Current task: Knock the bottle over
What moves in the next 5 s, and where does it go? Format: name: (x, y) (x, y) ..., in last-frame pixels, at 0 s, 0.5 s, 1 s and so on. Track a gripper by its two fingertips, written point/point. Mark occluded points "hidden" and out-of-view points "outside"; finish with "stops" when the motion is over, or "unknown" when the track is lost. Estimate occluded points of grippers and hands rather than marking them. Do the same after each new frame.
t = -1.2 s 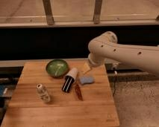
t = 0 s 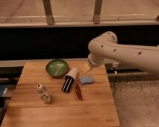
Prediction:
robot's right gripper: (84, 73)/(99, 64) (84, 73)/(99, 64) (84, 73)/(99, 64) (82, 74)/(96, 64) (69, 83)/(82, 70) (51, 89)/(62, 74) (50, 90)/(62, 74) (47, 95)/(58, 80) (43, 100)/(54, 85) (38, 100)/(48, 85) (38, 93)/(48, 79)

